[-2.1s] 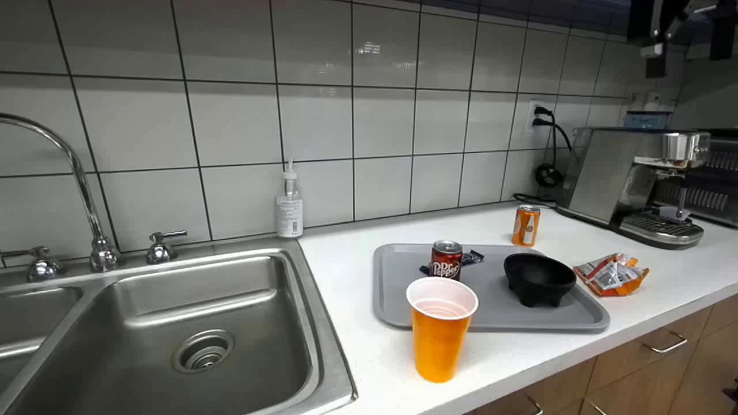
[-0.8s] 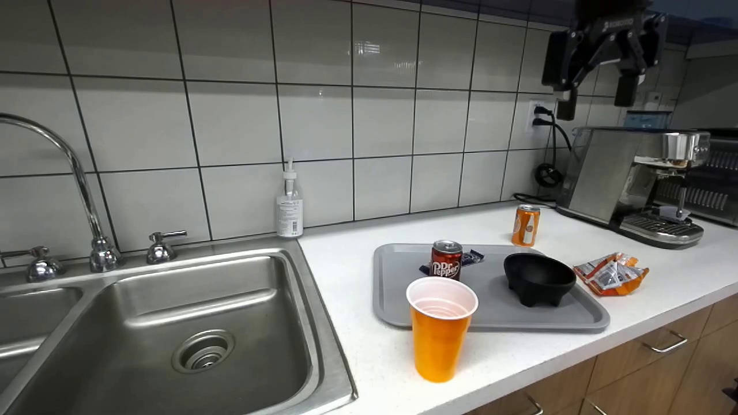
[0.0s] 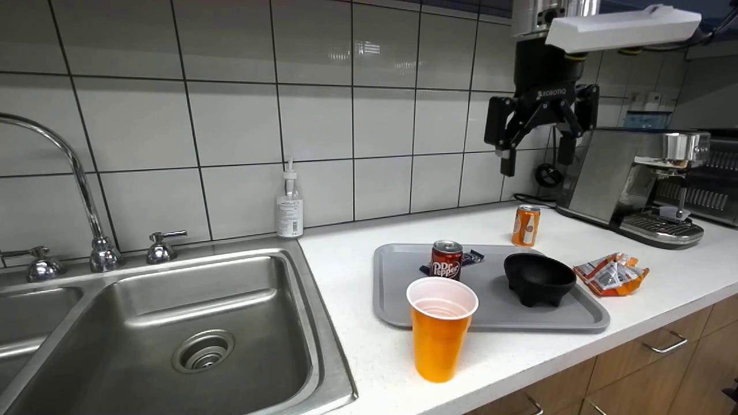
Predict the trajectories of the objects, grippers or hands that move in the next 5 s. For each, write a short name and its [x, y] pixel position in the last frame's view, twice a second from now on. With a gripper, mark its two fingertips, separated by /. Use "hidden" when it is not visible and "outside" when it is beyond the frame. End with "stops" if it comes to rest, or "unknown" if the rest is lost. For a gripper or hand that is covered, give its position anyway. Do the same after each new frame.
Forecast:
Dr Pepper can: [446, 265] [446, 265] [446, 265] [446, 265] [446, 265] [446, 265] [446, 265] [445, 265] [443, 266] [439, 266] [424, 258]
gripper: [560, 163]/[510, 175] [542, 197]/[494, 208] [531, 225]/[485, 237] [513, 239]/[467, 251] [498, 246]/[453, 257] [483, 253]/[440, 262] [474, 256]/[432, 264] [467, 255]/[426, 263] [460, 258]/[426, 264] [453, 260]/[426, 265] [439, 250]/[412, 255]

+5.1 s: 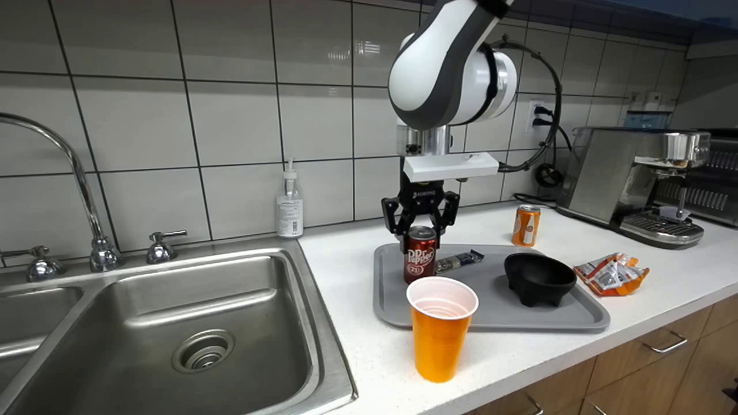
Dr Pepper can: [420, 256] [397, 260] [374, 266] [358, 280] [351, 288] stops
gripper: [433, 247]/[406, 252] [411, 247]/[383, 253] [388, 252]/[359, 260] [372, 267]/[343, 276] [364, 277]/[335, 287] [364, 259]/[320, 271] [375, 238]/[332, 248] [399, 227]/[358, 235] [423, 229]/[382, 236] [442, 232]/[399, 237] [446, 231]/[403, 235]

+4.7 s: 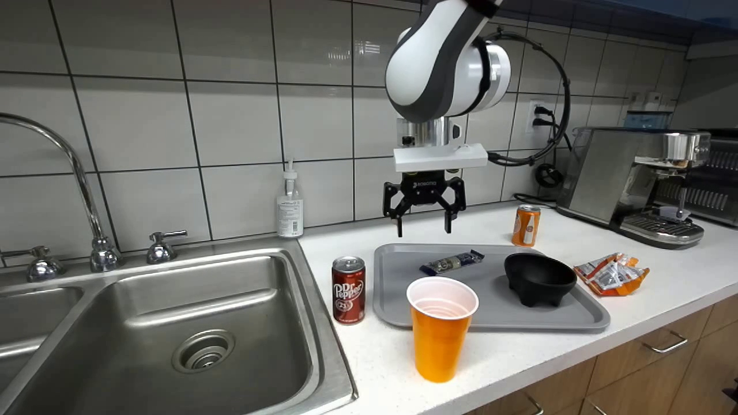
dark blue wrapped snack bar: [452, 263] [452, 263] [452, 263] [452, 263] [452, 263] [452, 263] [452, 263] [452, 263] [448, 264] [440, 261] [426, 256]
gripper: [446, 231]/[402, 236] [446, 231]/[403, 236] [435, 239]/[392, 240] [446, 246]/[405, 244] [458, 249]/[419, 245] [464, 254]/[426, 250] [467, 260]/[430, 256] [468, 264]/[433, 259] [458, 265]/[443, 262] [451, 262]/[441, 261] [435, 256]/[425, 255]

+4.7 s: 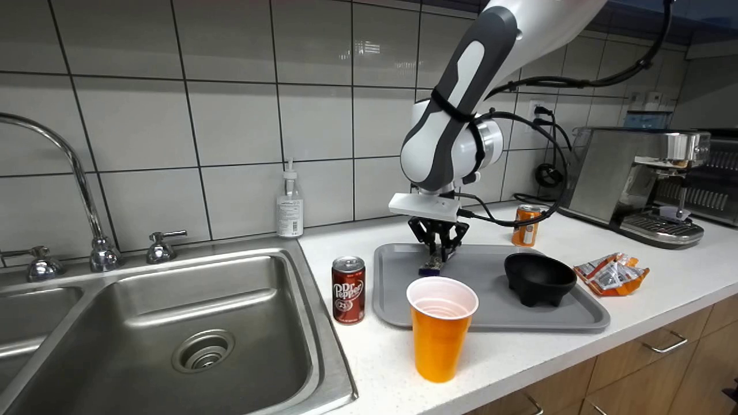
dark blue wrapped snack bar: [436, 259] [417, 253] [399, 250] [381, 248] [366, 252] [353, 256] stops
gripper: [445, 260]/[435, 258] [427, 253]/[417, 251] [408, 245]/[398, 244] [390, 247]/[380, 245] [374, 251]/[364, 249] [361, 255]/[351, 254] [362, 256]/[342, 255] [369, 245]/[333, 242] [376, 235]/[341, 232] [396, 230]/[358, 227] [423, 230]/[383, 229]

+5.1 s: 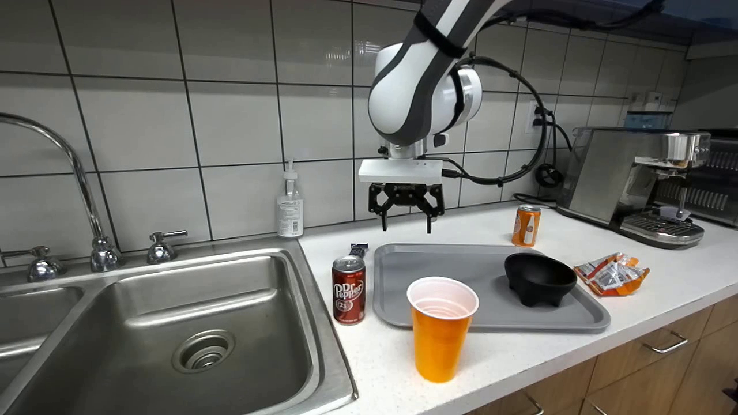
black footed bowl: [540, 279] [540, 279] [540, 279] [540, 279] [540, 279] [540, 279] [540, 279] [540, 279] [544, 280] [551, 281] [557, 279]
gripper: [427, 230]/[387, 230] [456, 228]/[413, 229] [490, 226]/[445, 226] [509, 229]/[464, 229] [519, 235]/[473, 235] [528, 247]/[482, 247] [537, 259]/[489, 259] [538, 264]/[490, 262] [545, 270]/[497, 267] [535, 278]/[514, 277] [526, 272]/[521, 271]

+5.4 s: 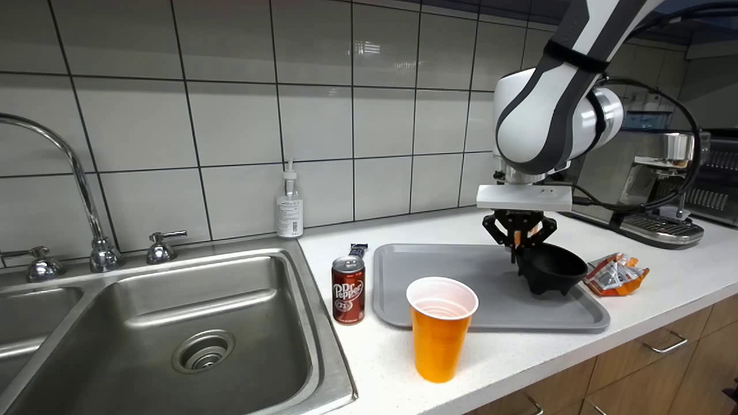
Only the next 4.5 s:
black footed bowl: [551, 267] [551, 251] [552, 235] [564, 226] [583, 220] [607, 212] [621, 210] [623, 214] [619, 221] [617, 226]
gripper: [520, 262]/[515, 261] [518, 244]/[513, 243] [523, 230]/[519, 230] [535, 221]/[531, 221] [552, 215]/[548, 215] [578, 206]/[574, 206] [598, 199]/[593, 199] [599, 206]/[595, 206] [593, 214]/[589, 213] [591, 219]/[587, 219]

